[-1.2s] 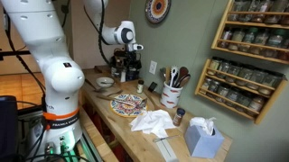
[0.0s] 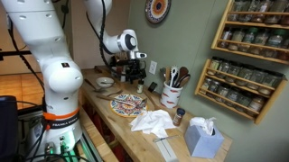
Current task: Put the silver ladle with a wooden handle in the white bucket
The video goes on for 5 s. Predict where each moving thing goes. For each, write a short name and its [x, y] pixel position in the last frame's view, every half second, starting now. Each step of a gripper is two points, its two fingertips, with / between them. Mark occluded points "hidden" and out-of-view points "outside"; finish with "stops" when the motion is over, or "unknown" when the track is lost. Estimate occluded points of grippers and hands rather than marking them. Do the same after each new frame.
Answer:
silver ladle with wooden handle: [125, 102] [125, 102] [125, 102] [125, 102] [128, 99] [132, 96] [135, 94] [137, 92] [141, 86] [156, 75] [171, 64]
gripper: [143, 84]/[133, 84] [146, 90]/[135, 91] [149, 94]/[138, 96] [152, 98]/[142, 99] [151, 102]/[147, 102] [151, 100]/[150, 100] [155, 94]/[154, 94] [157, 89]/[156, 89] [158, 85]/[157, 85] [171, 71]/[170, 71] [187, 48]/[186, 49]

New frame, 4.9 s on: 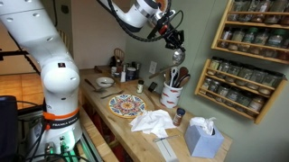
silver ladle with wooden handle: [169, 66] [178, 58] [182, 57] [181, 62] [180, 67] [180, 73] [179, 78] [178, 82] stops
gripper: [185, 51]/[185, 52] [190, 33]/[189, 34] [189, 29]/[189, 30] [187, 38]/[187, 39] [187, 41]/[187, 42] [188, 50]/[187, 51] [186, 58]/[186, 59] [188, 63]/[187, 63] [189, 62]/[188, 64] [190, 53]/[185, 60] [184, 50]/[174, 59]

